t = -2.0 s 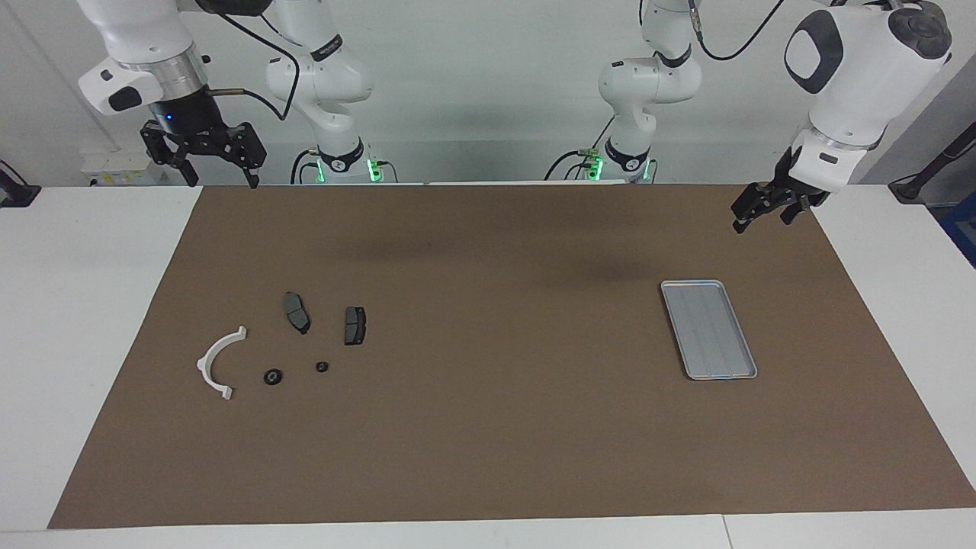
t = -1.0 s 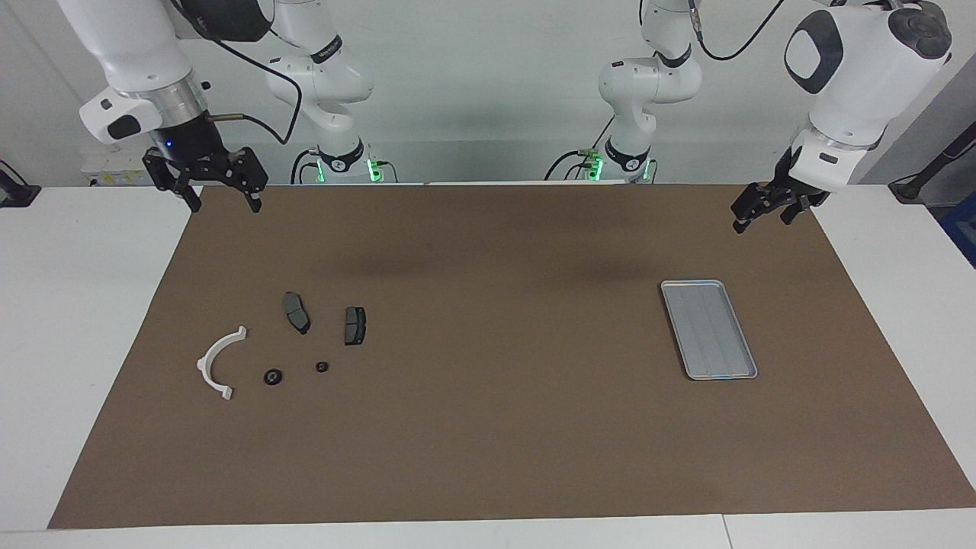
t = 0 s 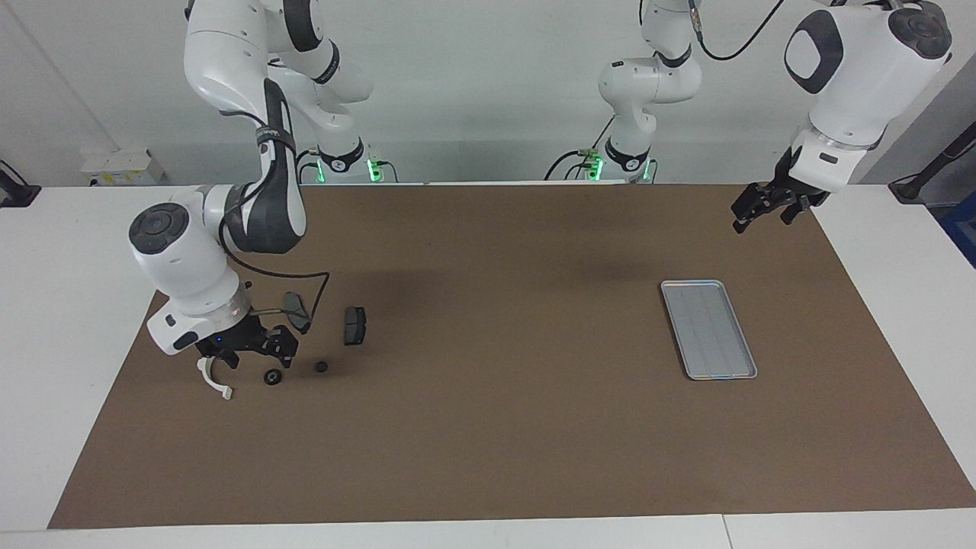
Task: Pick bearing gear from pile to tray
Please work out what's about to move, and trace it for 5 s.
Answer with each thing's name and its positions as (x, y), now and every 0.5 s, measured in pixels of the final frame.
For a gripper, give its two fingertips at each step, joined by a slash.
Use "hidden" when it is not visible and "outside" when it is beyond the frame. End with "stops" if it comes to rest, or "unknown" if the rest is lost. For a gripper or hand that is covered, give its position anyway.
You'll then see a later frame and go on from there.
larger black bearing gear: (273, 377) (273, 377) (273, 377) (273, 377) (273, 377) (271, 379) (294, 370) (419, 309) (486, 288) (487, 306) (486, 316)
robot's left gripper: (741, 229)/(785, 220) (741, 229)/(785, 220) (741, 229)/(785, 220) (741, 229)/(785, 220) (741, 229)/(785, 220) (741, 229)/(785, 220) (741, 229)/(785, 220) (738, 229)/(782, 220) (725, 229)/(770, 222) (712, 228)/(758, 223) (694, 231)/(738, 225)
robot's right gripper: (237, 364)/(286, 363) (242, 380)/(289, 379) (241, 379)/(287, 376) (241, 375)/(286, 371) (251, 373)/(291, 369) (258, 378)/(274, 376) (321, 349)/(339, 350) (475, 274)/(491, 277) (478, 287)/(493, 290) (482, 305)/(496, 307) (480, 315)/(494, 317)

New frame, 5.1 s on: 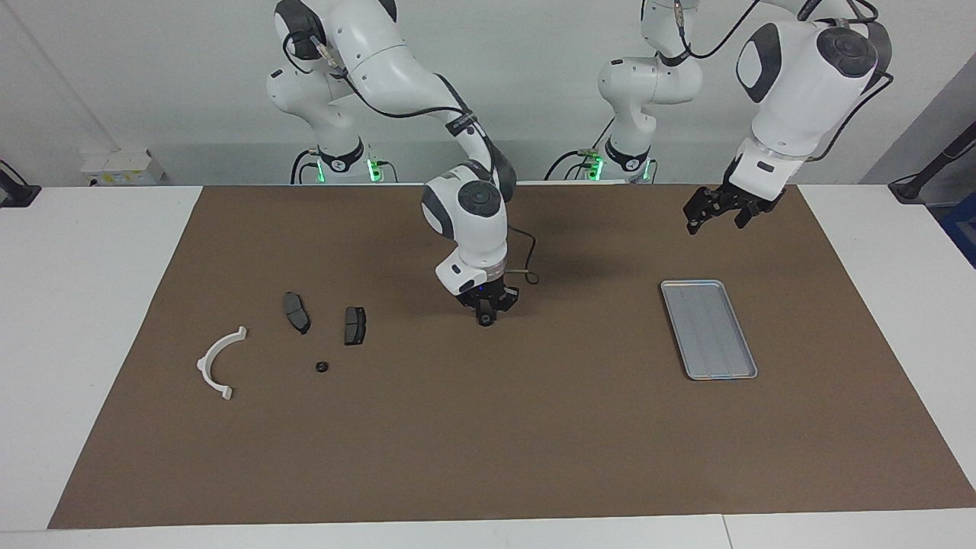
smaller black bearing gear: (322, 366) (322, 366) (322, 366) (322, 366) (322, 366) (322, 366) (322, 366) (316, 366) (309, 366) (287, 354) (283, 347)
robot's left gripper: (686, 236)/(729, 228) (648, 253)/(688, 242) (575, 286)/(613, 274) (498, 331)/(536, 315) (473, 338)/(509, 321) (475, 339)/(510, 321) (474, 338)/(505, 321) (469, 336)/(501, 319) (474, 335)/(496, 323) (481, 331)/(491, 325) (488, 333)/(498, 327)
robot's right gripper: (479, 316)/(494, 318) (444, 310)/(486, 316) (317, 348)/(367, 343) (294, 370)/(343, 361) (303, 366)/(349, 358) (302, 360)/(345, 352) (298, 364)/(339, 357) (309, 369)/(335, 364) (310, 368)/(322, 366) (274, 351)/(289, 348) (279, 345)/(294, 342)

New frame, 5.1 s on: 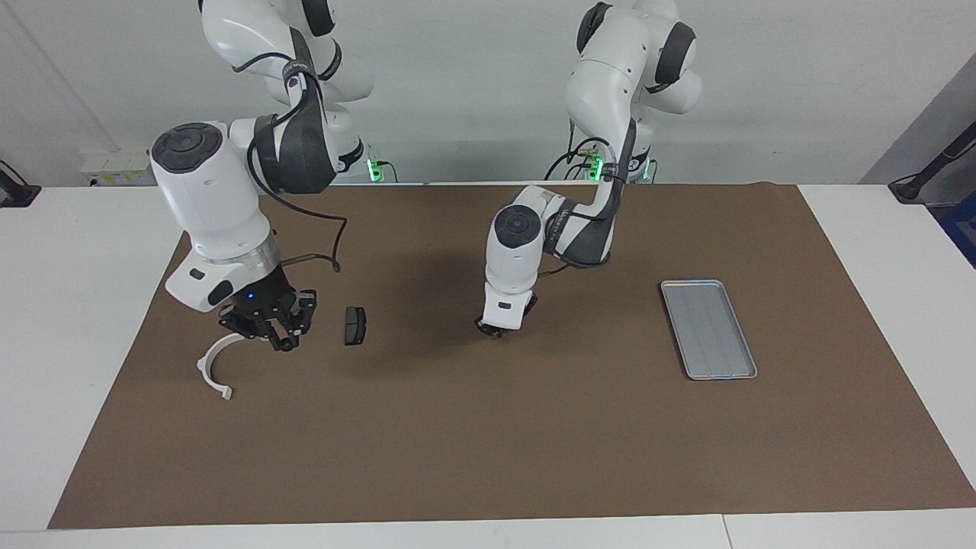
larger black bearing gear: hidden hidden (663, 311) (713, 309) (706, 313) (695, 316) stops
smaller black bearing gear: (285, 346) (373, 323) (451, 303) (496, 296) (511, 303) (511, 308) (506, 312) (501, 317) stops
robot's left gripper: (497, 335)/(507, 329) (566, 333)/(577, 326) (676, 314)/(687, 309) (716, 319)/(728, 317) (705, 324)/(716, 323) (695, 326)/(706, 325) (686, 325)/(716, 321) (696, 326)/(733, 320) (672, 329)/(709, 321) (648, 329)/(685, 320) (591, 324)/(629, 311)
robot's right gripper: (279, 345)/(294, 342) (314, 340)/(328, 338) (451, 299)/(463, 299) (494, 295)/(506, 295) (507, 305)/(518, 305) (507, 309)/(518, 309) (502, 314)/(512, 315) (496, 318)/(507, 318) (492, 322)/(503, 323) (480, 319)/(516, 321) (416, 338)/(462, 335)

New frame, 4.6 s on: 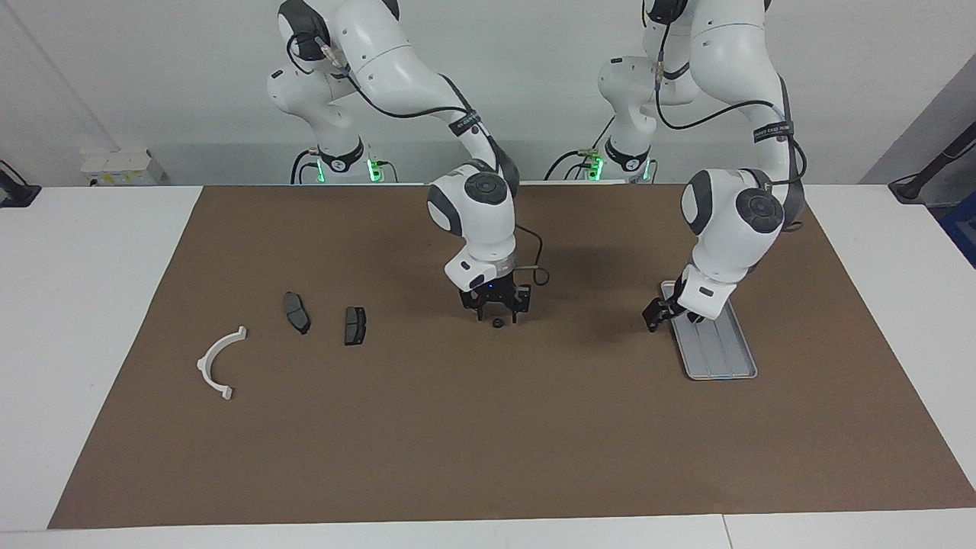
smaller black bearing gear: (497, 322) (497, 322) (497, 322) hidden hidden hidden hidden hidden hidden (694, 352) (712, 351)
robot's left gripper: (637, 329)/(674, 319) (565, 321)/(603, 308) (489, 320)/(526, 306) (479, 333)/(515, 317) (483, 333)/(512, 319) (485, 332)/(509, 319) (487, 330)/(499, 324) (504, 335)/(513, 330) (621, 351)/(630, 346) (704, 357)/(713, 354) (712, 355)/(721, 352)
robot's right gripper: (473, 321)/(512, 324) (386, 346)/(435, 341) (279, 337)/(334, 331) (224, 244)/(284, 240) (217, 217)/(276, 214) (204, 210)/(262, 209) (200, 205)/(260, 204) (208, 203)/(266, 200) stops

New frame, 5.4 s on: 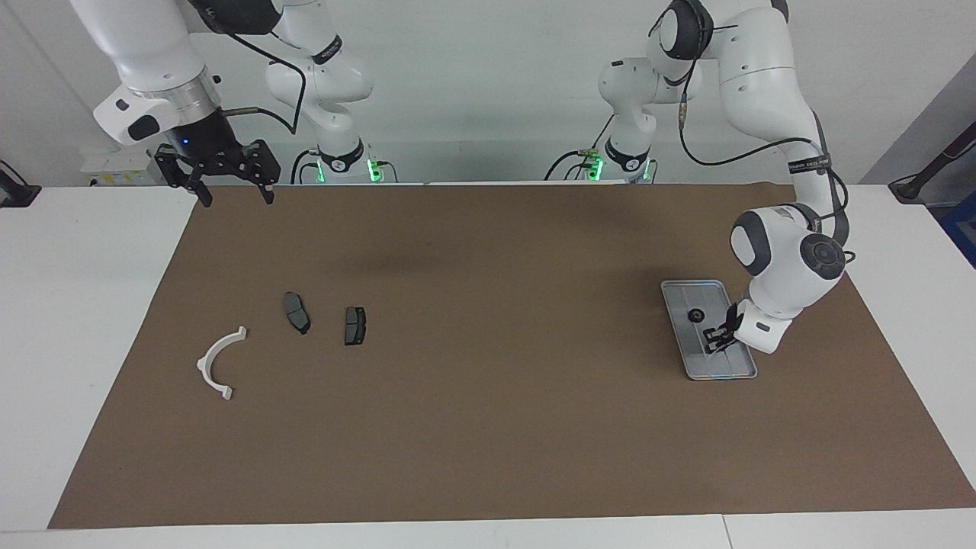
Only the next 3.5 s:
robot's left gripper: (712, 350)/(721, 348) (707, 349)/(740, 340) (732, 313)/(768, 304) (739, 263)/(779, 254) (751, 217)/(791, 209) stops

